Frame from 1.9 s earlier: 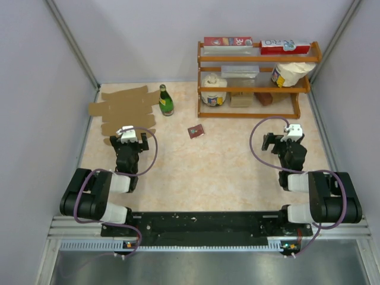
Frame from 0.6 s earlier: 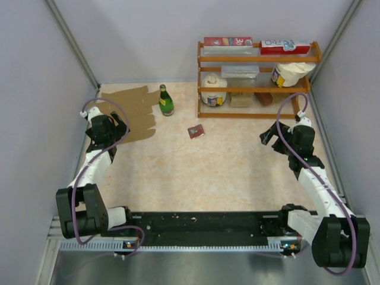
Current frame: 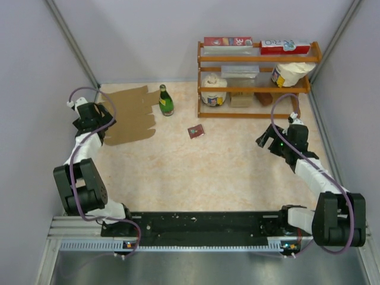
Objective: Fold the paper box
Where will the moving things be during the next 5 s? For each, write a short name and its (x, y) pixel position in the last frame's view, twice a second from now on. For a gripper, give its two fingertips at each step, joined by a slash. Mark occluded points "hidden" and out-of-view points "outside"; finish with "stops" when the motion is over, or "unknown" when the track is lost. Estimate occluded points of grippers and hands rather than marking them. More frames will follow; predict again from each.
robot's left gripper: (94, 131)/(109, 120) (96, 125)/(109, 116) (86, 123)/(100, 115) (87, 121)/(101, 115) (86, 115)/(100, 110) (84, 111)/(97, 106) (86, 113)/(97, 110) (85, 115)/(96, 112) (83, 110)/(95, 107) stops
robot's right gripper: (257, 140)/(274, 148) (253, 138)/(268, 145) (253, 138)/(268, 145) (253, 139)/(267, 145) (252, 139)/(267, 145) (253, 137)/(267, 143) (252, 137)/(266, 143) stops

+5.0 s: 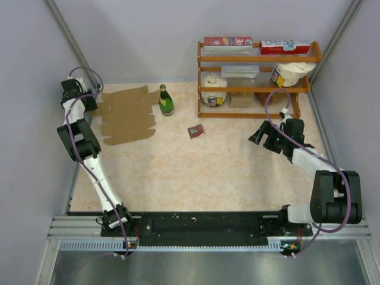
robot's left gripper: (86, 111)/(95, 108) (86, 111)/(95, 108) (85, 111)/(96, 108) (85, 111)/(98, 108) (85, 112)/(96, 109) (85, 113)/(96, 109) (88, 115)/(95, 112) (90, 114)/(94, 113) (92, 114)/(95, 113) (96, 114)/(97, 113) (98, 114)/(98, 114)

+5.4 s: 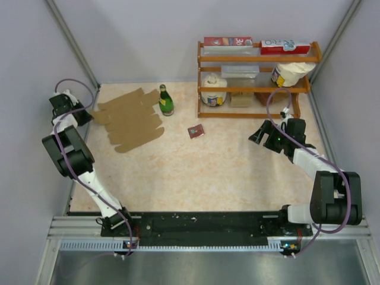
flat brown cardboard box blank: (130, 119) (130, 125) (127, 132) (138, 145) (152, 158) (166, 169) (179, 178) (190, 182) (204, 183) (210, 173) (218, 179)
robot's left gripper: (92, 118)/(92, 118) (91, 128)/(91, 128) (86, 131)/(86, 131) (100, 146)/(100, 146) (114, 159)/(114, 159) (125, 169)/(125, 169) (138, 168)/(138, 168) (150, 166)/(150, 166) (167, 162)/(167, 162) (172, 152)/(172, 152) (185, 152)/(185, 152)

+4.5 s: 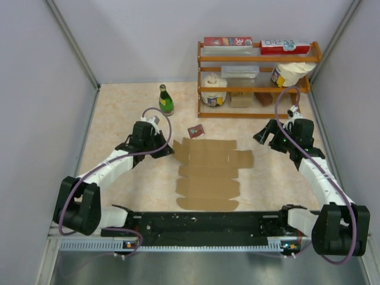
flat brown cardboard box blank: (210, 173) (218, 180) (220, 171) (220, 167) stops
robot's left gripper: (173, 152)/(173, 152) (186, 153)/(186, 153) (193, 135)/(193, 135) (170, 131)/(186, 134) (130, 135)/(149, 137) (127, 141)/(146, 141) (123, 137)/(143, 136) stops

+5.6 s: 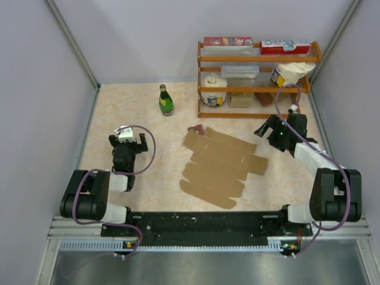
robot's left gripper: (123, 136)/(142, 135) (123, 136)/(142, 135) (123, 136)/(142, 135) (123, 136)/(142, 135) (123, 136)/(143, 135) (124, 123)/(142, 118) (141, 138)/(157, 133) (166, 142)/(181, 142) (192, 161)/(203, 164) (200, 168)/(210, 171) (203, 168)/(212, 171)
robot's right gripper: (256, 133)/(270, 142) (256, 136)/(270, 146) (258, 136)/(273, 146) (266, 136)/(282, 146) (264, 139)/(281, 149) (264, 141)/(279, 151) (259, 137)/(275, 144) (248, 127)/(261, 130) (250, 139)/(261, 142) (248, 143)/(258, 147) (246, 143)/(254, 147)

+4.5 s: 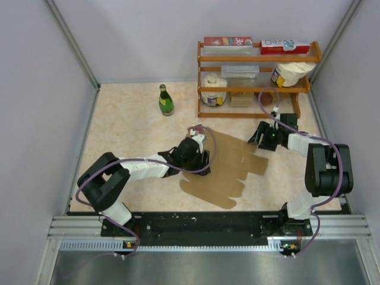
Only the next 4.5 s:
robot's left gripper: (200, 168)/(210, 171) (203, 169)/(212, 171) (203, 168)/(212, 170) (203, 169)/(211, 171) (203, 166)/(213, 169) (201, 123)/(213, 127) (207, 118)/(216, 125) (202, 108)/(210, 117) (208, 108)/(214, 120) (208, 110)/(213, 122)
robot's right gripper: (248, 143)/(258, 146) (246, 143)/(254, 147) (247, 145)/(252, 147) (250, 149)/(251, 150) (252, 144)/(252, 144) (253, 144)/(253, 144) (251, 142)/(251, 142) (249, 143)/(249, 143) stops

